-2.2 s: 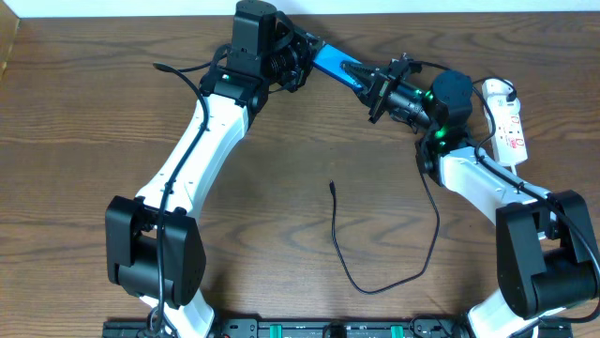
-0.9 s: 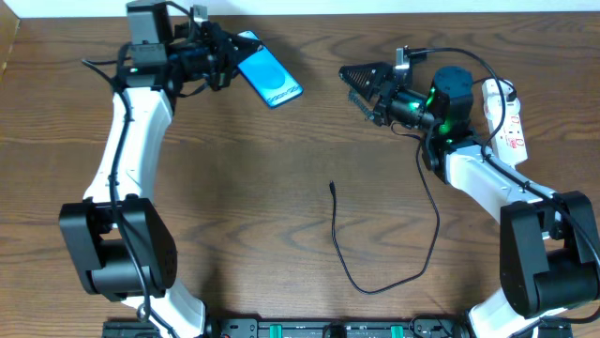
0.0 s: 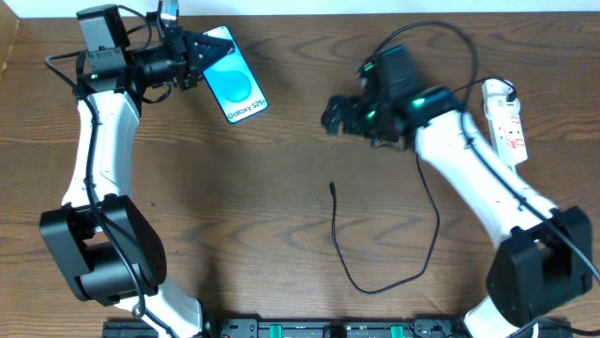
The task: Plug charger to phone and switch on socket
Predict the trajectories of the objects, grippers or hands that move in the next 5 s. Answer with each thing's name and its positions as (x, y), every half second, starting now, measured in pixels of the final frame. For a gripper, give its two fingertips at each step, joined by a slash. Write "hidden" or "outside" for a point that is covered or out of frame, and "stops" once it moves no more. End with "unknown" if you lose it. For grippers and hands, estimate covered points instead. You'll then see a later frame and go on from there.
blue-screen Galaxy phone: (232, 75) (232, 75) (232, 75) (232, 75) (232, 75) (232, 75) (232, 74) (230, 69) (227, 53) (228, 46) (236, 46)
black charging cable: (427, 192) (427, 192) (427, 192) (427, 192) (427, 192) (424, 189) (419, 183) (409, 169) (406, 167) (398, 162) (394, 162)
robot's left gripper: (231, 47)/(231, 46) (231, 47)/(231, 46) (231, 47)/(231, 46) (231, 47)/(231, 46) (231, 47)/(231, 46) (231, 47)/(231, 46) (230, 47)/(230, 46) (228, 40)/(228, 39) (223, 21)/(223, 20) (225, 13)/(225, 13) (234, 12)/(234, 11)
robot's right gripper: (324, 119)/(365, 125) (312, 184)/(355, 182) (314, 201)/(352, 199) (324, 200)/(341, 199) (327, 198)/(336, 198) (332, 198)/(332, 198) (322, 167)/(322, 167) (290, 126)/(290, 126) (281, 133)/(281, 133) (277, 124)/(277, 124) (271, 125)/(271, 125)

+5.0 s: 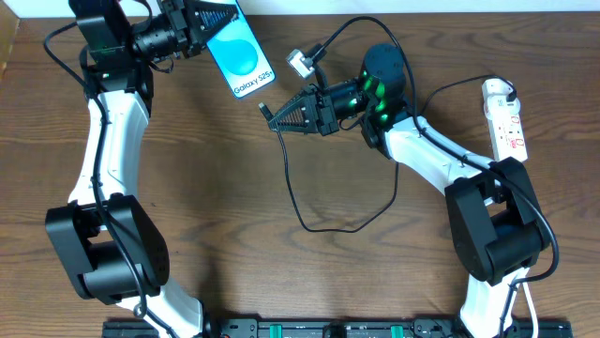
blue-screen Galaxy phone: (236, 46) (236, 49) (235, 49) (235, 49) (234, 48) (232, 50) (236, 54) (220, 54) (223, 59) (235, 67) (262, 98)
black charging cable: (394, 162) (391, 161) (389, 160) (389, 160) (387, 160) (384, 160) (383, 161) (380, 163) (380, 165) (380, 167) (389, 176)
robot's left gripper: (234, 12)/(234, 11) (236, 14)/(236, 14) (236, 15)/(236, 14) (236, 15)/(236, 14) (234, 14)/(234, 13) (234, 15)/(234, 14) (243, 21)/(243, 21) (222, 22)/(222, 22) (220, 22)/(220, 22) (239, 38)/(239, 38) (266, 75)/(266, 74)
robot's right gripper: (271, 125)/(271, 125) (266, 119)/(266, 119) (265, 116)/(265, 116) (265, 115)/(265, 115) (264, 113)/(264, 113) (256, 115)/(256, 115) (254, 104)/(256, 102) (281, 79)/(285, 81) (335, 92)/(352, 117) (381, 123)/(409, 148) (394, 119)/(427, 142)

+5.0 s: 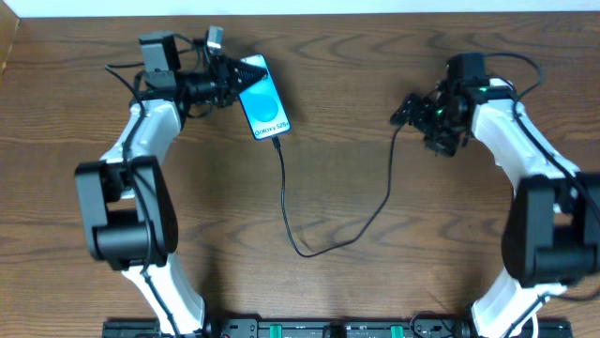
blue-screen Galaxy phone: (262, 98) (292, 129) (325, 157) (344, 162) (347, 160) (346, 158) (345, 156) (340, 154) (342, 154) stops
black charging cable: (389, 176) (403, 189) (419, 195) (426, 199) stops
robot's left gripper: (266, 75)/(266, 74) (301, 111)/(301, 110) (336, 140)/(336, 140) (354, 147)/(355, 147) (351, 144)/(354, 142) (349, 142)/(357, 137) (347, 141)/(357, 136) (334, 136)/(349, 130) (330, 134)/(347, 128) (328, 134)/(344, 128) (318, 130)/(338, 122)
robot's right gripper: (394, 119)/(427, 142) (416, 92)/(454, 115) (416, 94)/(455, 116) (416, 96)/(455, 118) stops

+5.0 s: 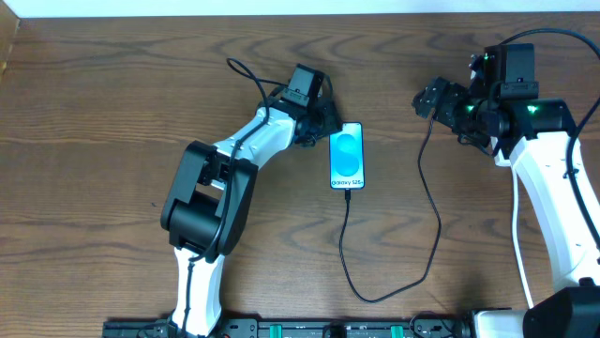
robot's left gripper: (318, 130)/(338, 122) (249, 134)/(269, 125) (196, 114)/(230, 102) (183, 113)/(229, 97) stops
robot's right gripper: (416, 100)/(455, 122) (418, 100)/(458, 121) (418, 99)/(458, 120) (420, 93)/(462, 111) (472, 103)/(518, 121) (493, 92)/(535, 104) (482, 95)/(521, 104) (480, 106)/(518, 115) (479, 109)/(517, 118) (479, 108)/(515, 118) (477, 107)/(512, 118)

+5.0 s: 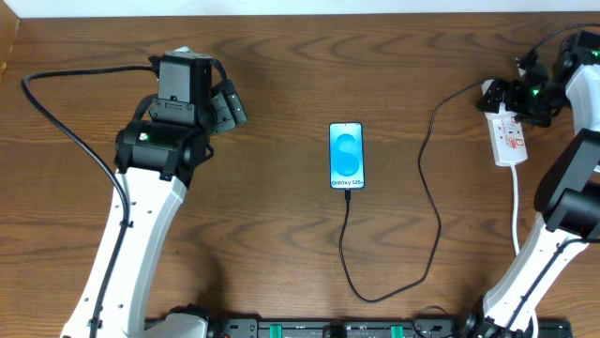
robot's left gripper: (182, 114)/(228, 97) (182, 114)/(228, 97) (182, 114)/(228, 97) (182, 114)/(228, 97) (182, 114)/(228, 97) (182, 114)/(228, 97) (182, 114)/(228, 97) (182, 114)/(228, 97) (187, 106)/(230, 89) (187, 119)/(227, 105) (173, 148)/(211, 134)
robot's right gripper: (477, 107)/(512, 118) (478, 106)/(512, 118) (488, 96)/(524, 107) (515, 79)/(558, 91) (533, 80)/(583, 100) stops

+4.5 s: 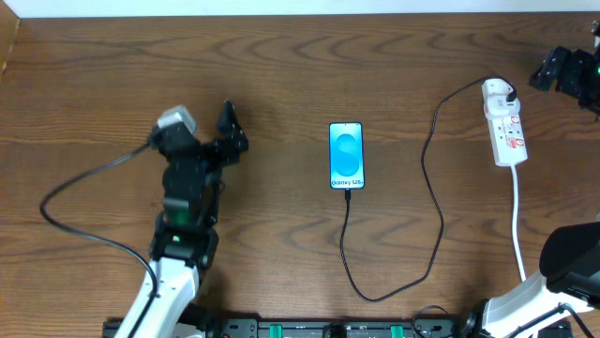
robot's left gripper: (187, 119)/(227, 105) (173, 148)/(211, 134) (171, 179)/(207, 164) (174, 203)/(213, 188) (176, 197)/(219, 190) (173, 194)/(218, 190) stops

